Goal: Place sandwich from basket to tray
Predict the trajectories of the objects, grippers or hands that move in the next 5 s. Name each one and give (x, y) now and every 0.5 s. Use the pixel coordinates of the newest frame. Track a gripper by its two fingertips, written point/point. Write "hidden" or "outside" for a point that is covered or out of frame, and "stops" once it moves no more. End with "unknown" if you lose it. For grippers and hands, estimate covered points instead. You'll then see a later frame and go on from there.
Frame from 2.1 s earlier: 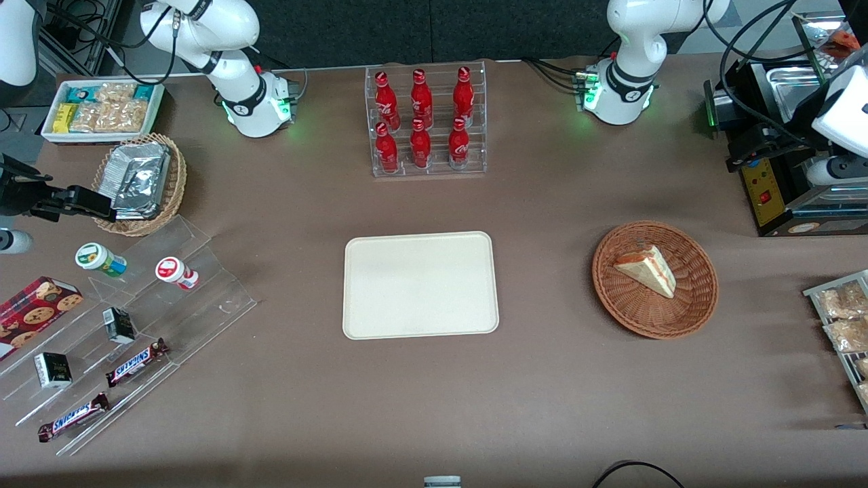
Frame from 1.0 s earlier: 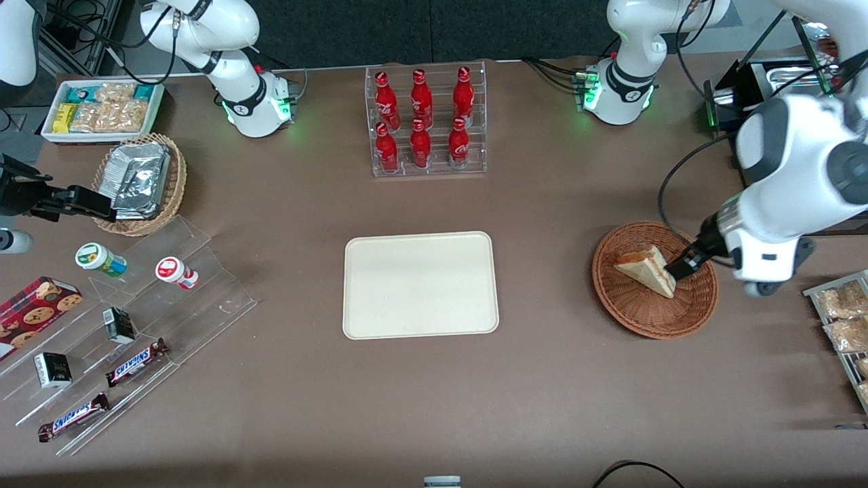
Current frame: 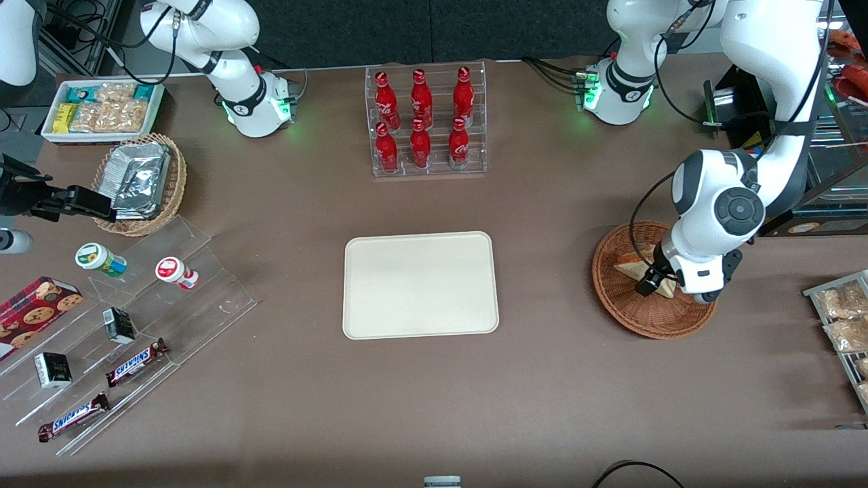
triangular sandwich: (648, 270) (648, 270) (648, 270) (648, 272) (648, 273) (659, 274) (632, 278) (587, 284) (532, 292) (484, 297) (470, 294)
gripper: (641, 288)/(661, 258) (641, 281)/(661, 252) (638, 277)/(659, 249) (637, 274)/(655, 250) (642, 268)/(646, 262) (652, 268)/(655, 265) (648, 271)/(651, 267) (577, 277)/(581, 274) (501, 280)/(505, 278) (464, 276)/(468, 275) (456, 273)/(459, 272)

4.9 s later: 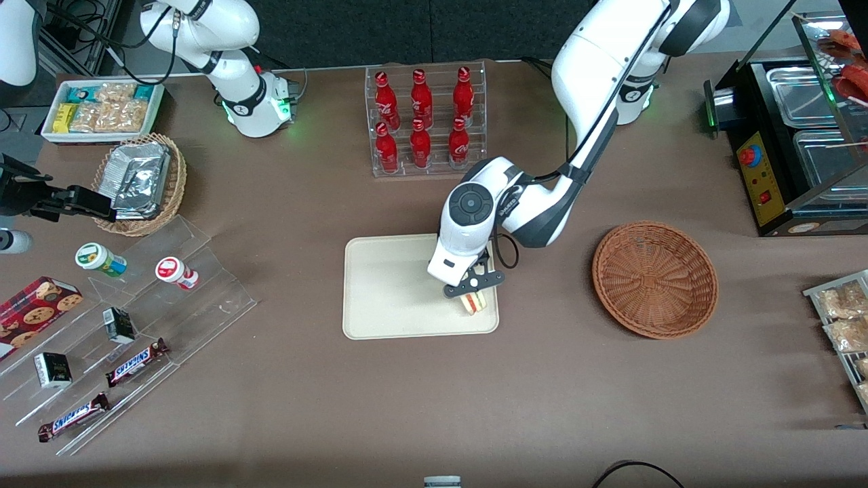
triangular sandwich: (471, 294) (468, 295) (455, 286) (439, 275) stops
gripper: (455, 273)/(459, 272) (455, 275)/(458, 274) (444, 271)/(447, 270) (431, 254)/(435, 254) (437, 256)/(441, 257) (434, 262)/(438, 263) (426, 263)/(448, 265) (423, 266)/(457, 268) (419, 269)/(454, 269) (420, 270)/(457, 269) (481, 267)/(525, 258)

